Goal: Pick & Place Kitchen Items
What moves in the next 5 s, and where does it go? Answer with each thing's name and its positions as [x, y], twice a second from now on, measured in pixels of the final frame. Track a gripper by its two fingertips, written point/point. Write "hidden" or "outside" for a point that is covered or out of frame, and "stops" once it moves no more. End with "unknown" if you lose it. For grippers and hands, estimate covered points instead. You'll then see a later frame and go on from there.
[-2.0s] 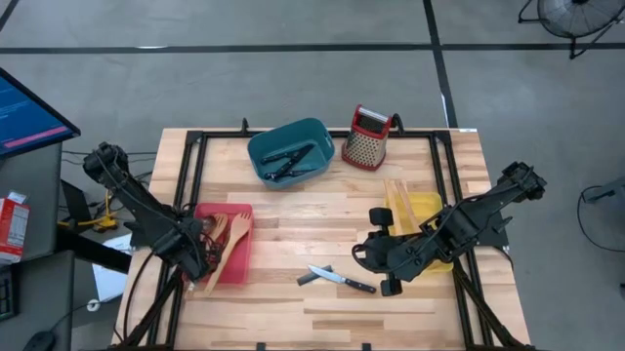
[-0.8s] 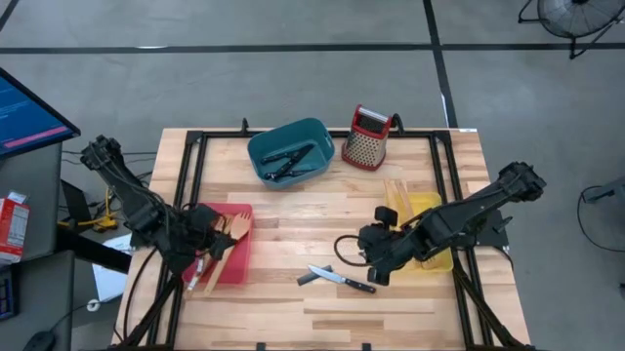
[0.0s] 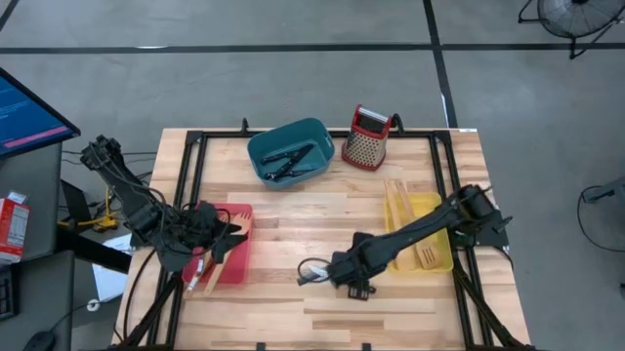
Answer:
black-handled knife: [342, 279] [342, 279] [339, 277] [336, 275] [343, 277] [403, 310] [431, 327] [394, 274] [354, 189] [316, 168] [305, 149]
robot's right gripper: [355, 278]/[357, 262] [352, 288]/[352, 271] [347, 282]/[347, 274] [348, 277]/[347, 273] [343, 278]/[342, 272] [416, 317]/[410, 310] outside/[441, 345] [380, 266]/[379, 258] [353, 194]/[357, 189] [315, 164]/[317, 159] [294, 133]/[296, 128]

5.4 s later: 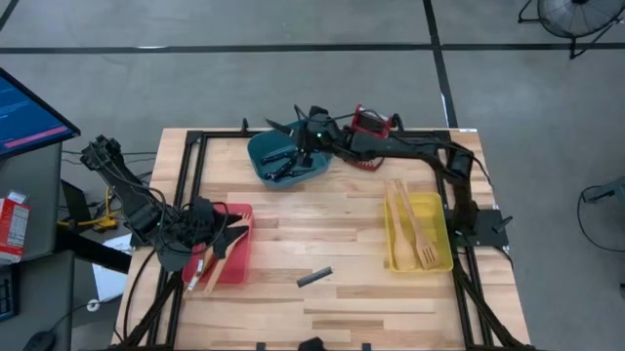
black-handled knife: [296, 134] [295, 149] [295, 152] [296, 153] stops
robot's left gripper: [243, 219]/[248, 228] [242, 217]/[248, 226] [243, 217]/[248, 226] [243, 217]/[248, 226] [243, 217]/[248, 226] [249, 219]/[254, 231] [291, 240]/[296, 254] [285, 227]/[288, 241] [212, 168]/[212, 169] [211, 175]/[211, 175] [228, 195]/[228, 196]
robot's right gripper: [293, 135]/[294, 131] [297, 148]/[298, 144] [299, 152]/[300, 148] [300, 156]/[302, 149] [299, 155]/[301, 144] [329, 150]/[333, 129] [389, 182]/[390, 159] [389, 215]/[391, 193] [430, 170]/[430, 169] [426, 179]/[426, 179] [422, 191]/[422, 191]

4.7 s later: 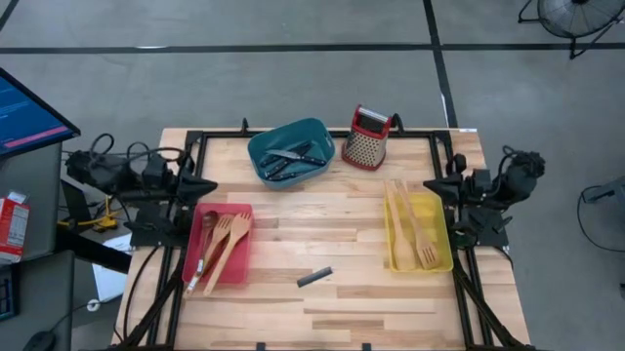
robot's left gripper: [219, 186]/[219, 186] [230, 200]/[230, 200] [234, 207]/[234, 207] [242, 216]/[242, 216] stops
robot's right gripper: [425, 184]/[425, 184] [420, 193]/[420, 193] [411, 203]/[411, 202] [405, 210]/[405, 209] stops

